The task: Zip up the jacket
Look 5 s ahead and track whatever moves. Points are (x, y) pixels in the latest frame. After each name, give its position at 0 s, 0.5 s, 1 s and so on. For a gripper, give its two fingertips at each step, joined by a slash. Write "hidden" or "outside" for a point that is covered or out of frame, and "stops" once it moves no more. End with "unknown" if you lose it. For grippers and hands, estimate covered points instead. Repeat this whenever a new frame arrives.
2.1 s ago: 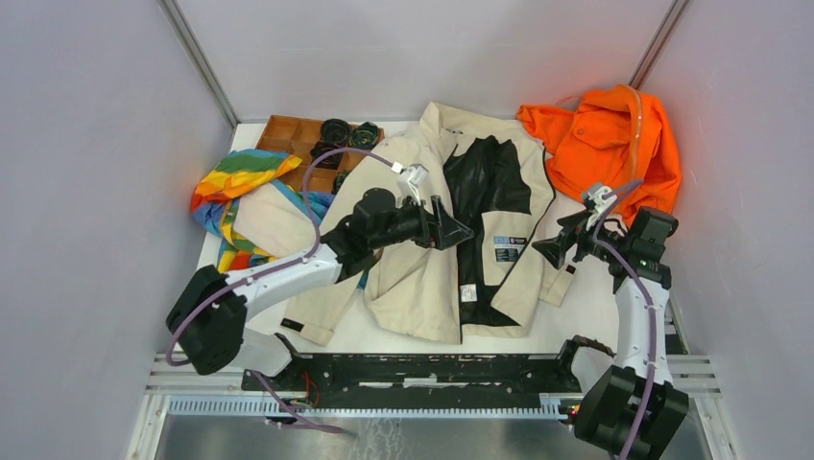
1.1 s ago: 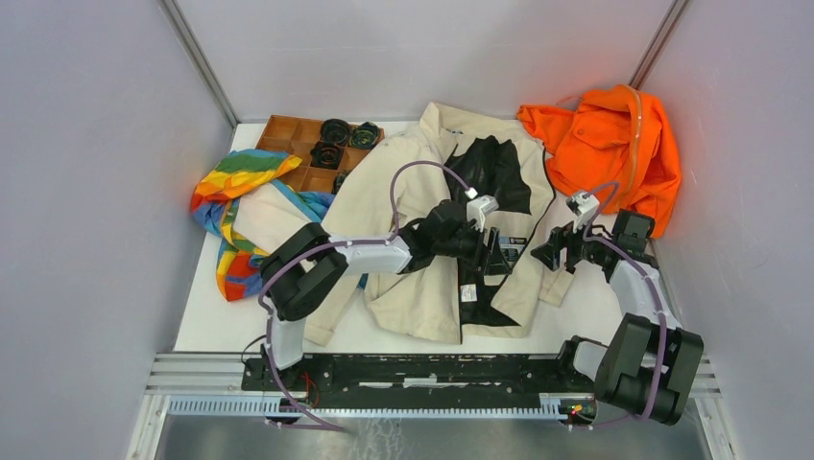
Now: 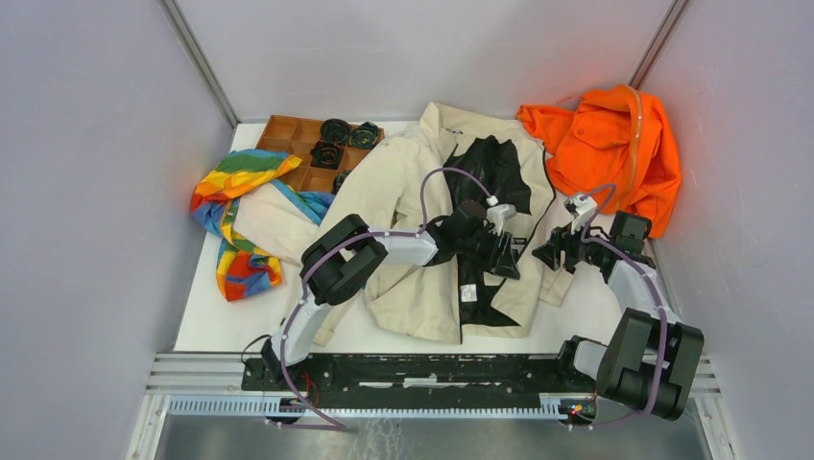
robot's left gripper: (512, 274)/(520, 277) (517, 275)/(517, 275) (516, 256)/(516, 256) (518, 254)/(518, 254) (523, 262)/(523, 262) (524, 265)/(524, 265) (524, 266)/(524, 266) (520, 260)/(520, 260) (509, 250)/(509, 250) (511, 244)/(511, 244) (515, 246)/(515, 246)
robot's right gripper: (534, 251)/(548, 241) (535, 248)/(550, 236) (533, 241)/(550, 230) (527, 246)/(544, 238) (536, 232)/(552, 239) (534, 201)/(556, 211) (540, 211)/(546, 212) (522, 180)/(522, 180) (478, 175)/(479, 175) (487, 174)/(510, 164) (525, 231)/(549, 212)

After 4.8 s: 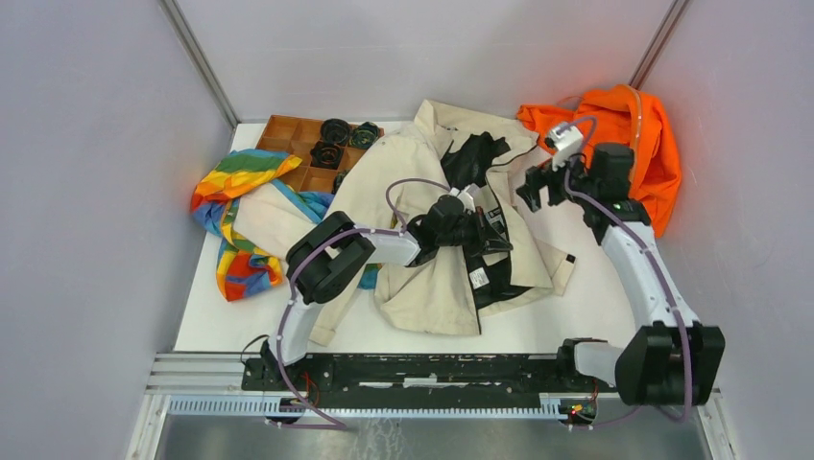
robot's left gripper: (512, 247)/(512, 247) (519, 245)/(519, 245) (525, 244)/(525, 244) (527, 257)/(528, 257) (522, 272)/(524, 271) (524, 268)/(524, 268) (532, 251)/(532, 251) (535, 240)/(535, 240) stops
robot's right gripper: (516, 193)/(544, 174) (534, 253)/(554, 235) (534, 266)/(552, 250) (539, 262)/(558, 248) (538, 261)/(557, 247) (535, 263)/(553, 247) (540, 262)/(556, 229) (544, 276)/(547, 237) (542, 276)/(548, 240) (544, 260)/(554, 230) (549, 261)/(561, 235)

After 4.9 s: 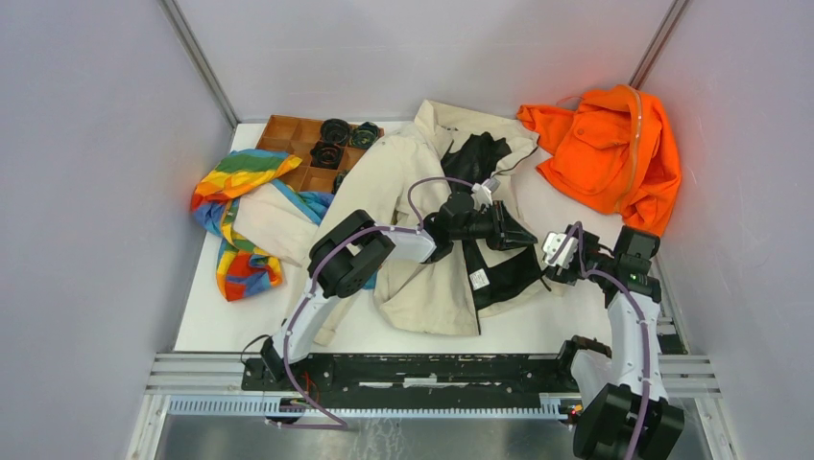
robot's left gripper: (535, 243)/(537, 241) (535, 253)/(538, 251) (537, 255)/(539, 252) (537, 258)/(541, 255) (539, 259)/(543, 256) (539, 263)/(543, 260) (540, 262)/(544, 259) (538, 264)/(544, 259) (517, 274)/(528, 269) (501, 262)/(512, 262) (435, 219)/(462, 230)
robot's right gripper: (548, 261)/(560, 234) (556, 264)/(570, 239) (564, 279)/(576, 251) (570, 286)/(578, 253) (557, 278)/(574, 253) (552, 277)/(572, 262) (551, 273)/(566, 262) (559, 271)/(565, 267) (559, 271)/(566, 267) (559, 265)/(570, 257) (557, 242)/(570, 231)

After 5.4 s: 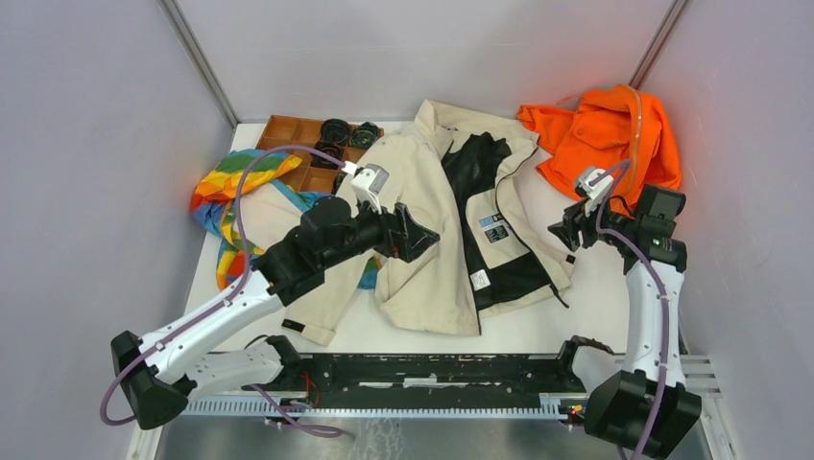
robot's left gripper: (410, 223)/(438, 233) (391, 241)/(417, 245) (394, 254)/(419, 249) (423, 285)/(455, 285) (416, 268)/(450, 272) (417, 261)/(448, 263) (419, 271)/(453, 269) (425, 247)/(463, 252) (405, 255)/(438, 257) (416, 263)/(451, 264) (426, 272)/(461, 274)
robot's right gripper: (549, 226)/(565, 210) (542, 224)/(563, 202) (530, 238)/(547, 215) (522, 251)/(535, 228) (524, 257)/(538, 233) (525, 252)/(539, 229) (524, 253)/(538, 230) (525, 250)/(538, 227) (525, 254)/(538, 230) (522, 257)/(536, 233) (518, 252)/(530, 230)

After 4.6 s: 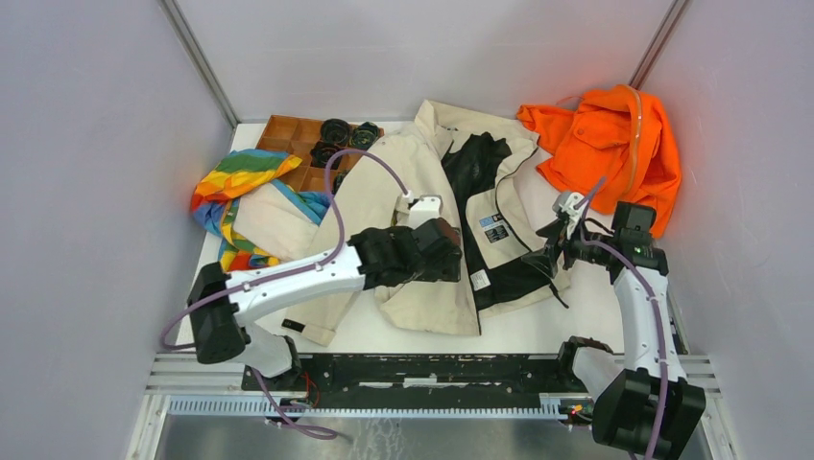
robot's left gripper: (420, 265)/(456, 266) (427, 271)/(462, 273) (429, 270)/(464, 272) (430, 269)/(465, 270) (433, 269)/(466, 271) (436, 270)/(469, 273) (435, 264)/(468, 266) (437, 265)/(470, 266) (446, 280)/(477, 283) (451, 286)/(457, 288) (447, 277)/(447, 277)
robot's right gripper: (522, 256)/(536, 233) (516, 252)/(529, 230) (514, 251)/(526, 228) (513, 251)/(525, 228) (512, 251)/(524, 229) (509, 253)/(521, 230) (507, 255)/(519, 232) (506, 256)/(518, 233) (505, 257)/(517, 234) (504, 258)/(516, 236) (495, 264)/(505, 246)

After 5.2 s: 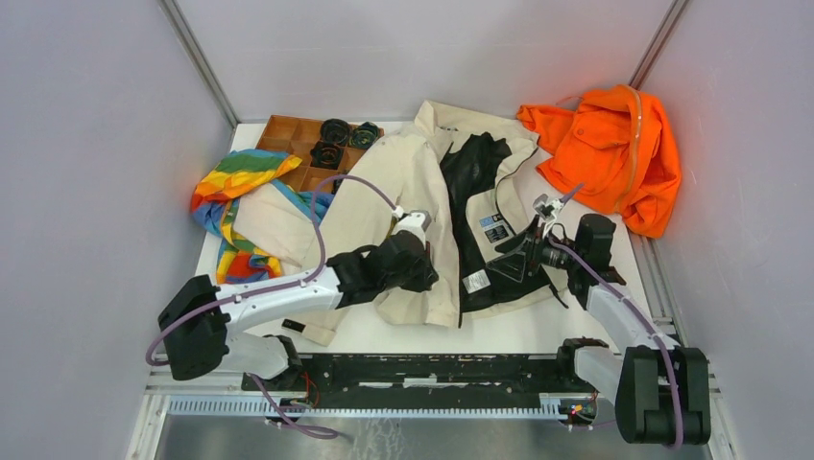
robot's left gripper: (438, 275)/(438, 275) (443, 275)/(443, 275) (444, 274)/(444, 274) (445, 273)/(445, 273) (441, 274)/(447, 275) (409, 262)/(433, 263) (420, 278)/(441, 279) (430, 284)/(451, 286) (429, 293)/(452, 294) (442, 301)/(462, 303) (453, 302)/(467, 304)
robot's right gripper: (487, 263)/(495, 248) (470, 274)/(478, 265) (461, 293)/(468, 289) (458, 288)/(461, 287) (458, 281)/(458, 281) (458, 279)/(458, 279) (457, 278)/(457, 278) stops

